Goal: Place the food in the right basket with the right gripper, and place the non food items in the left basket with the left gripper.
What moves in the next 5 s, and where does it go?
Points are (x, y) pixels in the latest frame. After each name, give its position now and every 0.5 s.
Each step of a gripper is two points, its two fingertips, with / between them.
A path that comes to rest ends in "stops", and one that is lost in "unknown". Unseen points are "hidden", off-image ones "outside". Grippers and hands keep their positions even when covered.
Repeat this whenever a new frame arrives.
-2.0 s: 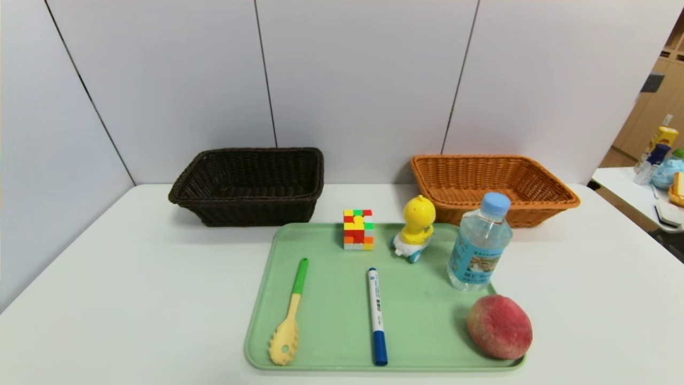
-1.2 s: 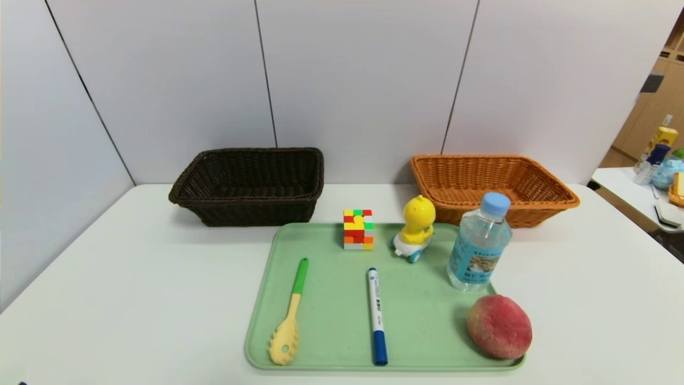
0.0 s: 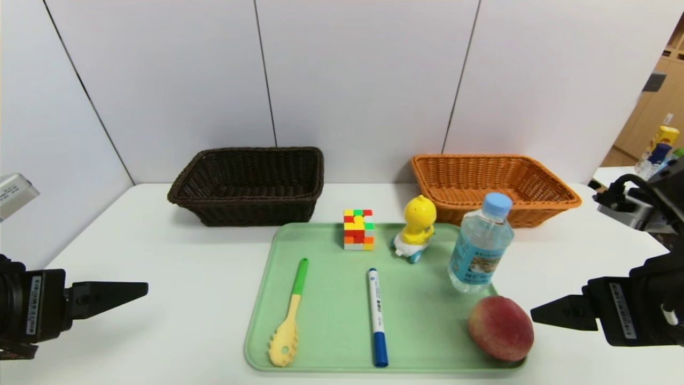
red peach: (500, 327) (500, 327) (500, 327) (499, 328) (496, 330) (503, 322) (530, 267) (557, 212) (558, 170) (492, 164) (472, 175)
robot's left gripper: (63, 299)/(133, 291) (64, 303)/(134, 296) (65, 307)/(135, 300) (64, 311)/(134, 305) (62, 312)/(132, 306) (59, 313)/(128, 307) (56, 310)/(125, 304) (54, 304)/(124, 298) (62, 296)/(130, 287) (68, 294)/(136, 286) (76, 298)/(144, 289)
robot's right gripper: (545, 320)/(624, 319) (503, 317)/(573, 317) (484, 326)/(553, 321) (465, 319)/(532, 313) (473, 325)/(513, 320) (477, 319)/(516, 315) (512, 330)/(553, 327) (597, 267)/(644, 271) (540, 146)/(576, 153) (483, 155)/(510, 160) (466, 169)/(490, 173)

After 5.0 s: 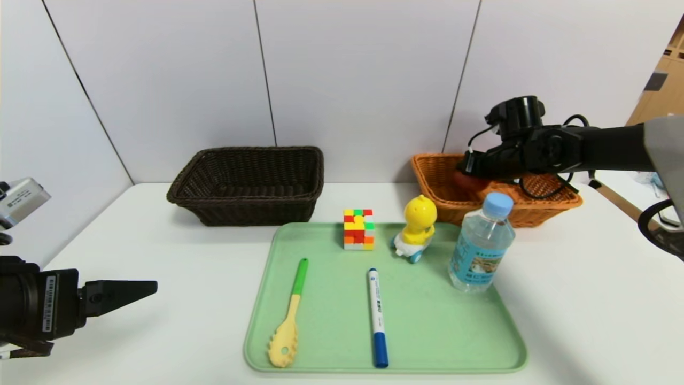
robot's left gripper: (76, 298)/(144, 289) (83, 297)/(151, 287) (83, 297)/(150, 288) (87, 303)/(153, 297) (87, 311)/(154, 305) stops
robot's right gripper: (466, 169)/(490, 173) (461, 165)/(494, 171) (496, 130)/(545, 139) (553, 176)/(618, 181) (562, 266)/(620, 256) (491, 271)/(548, 259) (465, 255)/(521, 252) (451, 258)/(505, 256) (447, 252)/(500, 252) (446, 246)/(499, 247) (445, 243)/(495, 245)

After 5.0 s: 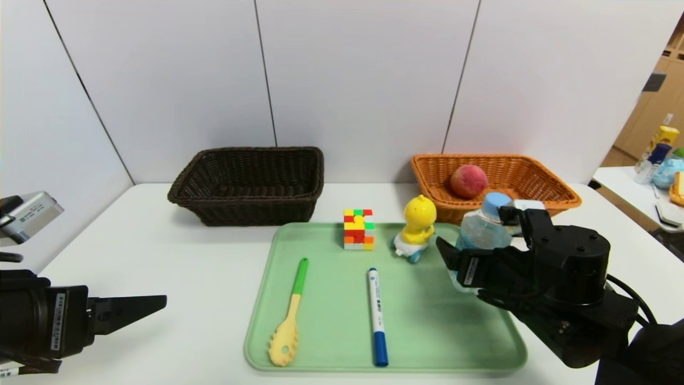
water bottle with blue cap: (479, 244) (477, 242) (491, 219) (513, 187) (535, 155) (550, 132) (538, 145) (526, 159) (518, 166) stops
robot's left gripper: (88, 308)/(154, 304) (90, 310)/(156, 305) (93, 310)/(158, 306) (99, 305)/(165, 301) (108, 295)/(171, 290) (115, 288)/(177, 283) (115, 289)/(178, 284) (115, 290)/(178, 285) (116, 290)/(178, 285) (118, 271)/(180, 263) (119, 252)/(180, 244)
robot's right gripper: (445, 243)/(495, 245) (456, 241)/(481, 242) (467, 221)/(494, 222) (527, 132)/(555, 138) (561, 116)/(587, 122) (532, 136)/(555, 141) (516, 153)/(537, 157) (509, 162)/(529, 165) (503, 161)/(533, 166) (517, 129)/(559, 134) (548, 121)/(599, 130)

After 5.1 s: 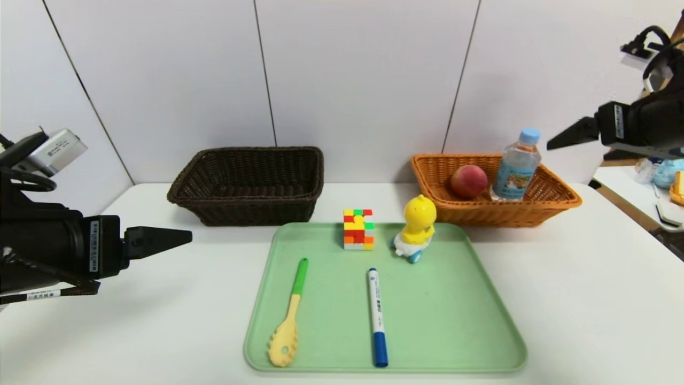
robot's left gripper: (120, 247)/(181, 239) (135, 237)/(202, 226) (242, 229)/(315, 229) (329, 240)/(401, 253) (338, 243)/(408, 249) (335, 243)/(393, 242) (333, 234)/(388, 230) (334, 230)/(388, 230) (333, 226)/(383, 226) (333, 226)/(381, 227) (341, 229)/(371, 230)
robot's right gripper: (558, 143)/(613, 152) (582, 211)/(644, 220) (581, 216)/(647, 232) (583, 202)/(648, 216) (574, 203)/(636, 215) (576, 211)/(639, 223) (568, 212)/(629, 223) (570, 216)/(631, 227) (569, 219)/(630, 229) (563, 217)/(623, 226) (563, 220)/(622, 228)

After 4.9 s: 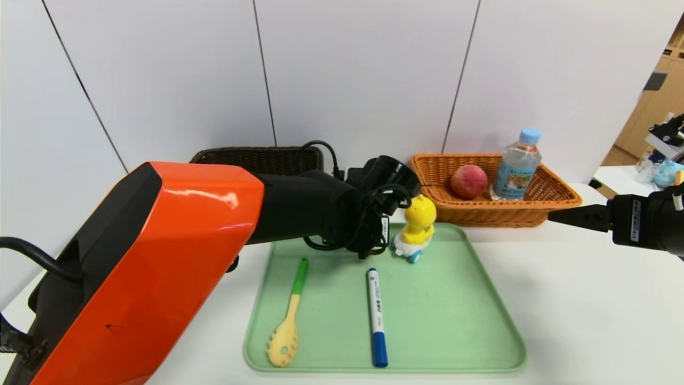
multicoloured puzzle cube: hidden hidden (374, 209) (312, 135) (272, 147) (234, 165) (229, 179) (228, 186) (228, 186) hidden hidden
robot's left gripper: (336, 228)/(376, 230) (342, 228)/(368, 229) (358, 209)/(388, 207) (306, 136)/(339, 131) (224, 123)/(252, 114) (221, 162)/(245, 155) (220, 179)/(244, 174) (213, 180)/(246, 173) (239, 148)/(283, 139) (314, 187)/(362, 195) (372, 222)/(423, 246)
robot's right gripper: (563, 220)/(622, 228) (560, 222)/(619, 228) (558, 226)/(617, 232) (555, 224)/(614, 231) (551, 225)/(609, 231) (549, 226)/(608, 232) (542, 229)/(599, 234) (536, 227)/(593, 232) (534, 227)/(591, 232) (533, 221)/(589, 227) (529, 215)/(585, 221)

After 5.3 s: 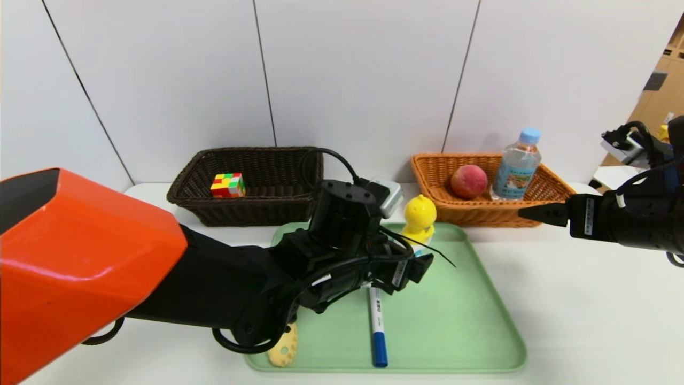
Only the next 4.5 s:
yellow duck toy: (416, 229) (416, 229) (416, 229) (416, 230) (416, 230) (415, 231) (414, 233) (413, 230) (411, 211) (337, 128)
robot's left gripper: (379, 231)/(429, 258) (390, 230)/(437, 255) (390, 231)/(435, 255) (394, 227)/(438, 250) (396, 227)/(439, 250) (400, 226)/(439, 248) (409, 231)/(430, 242) (410, 235)/(428, 245) (409, 218)/(429, 227) (366, 145)/(392, 146)

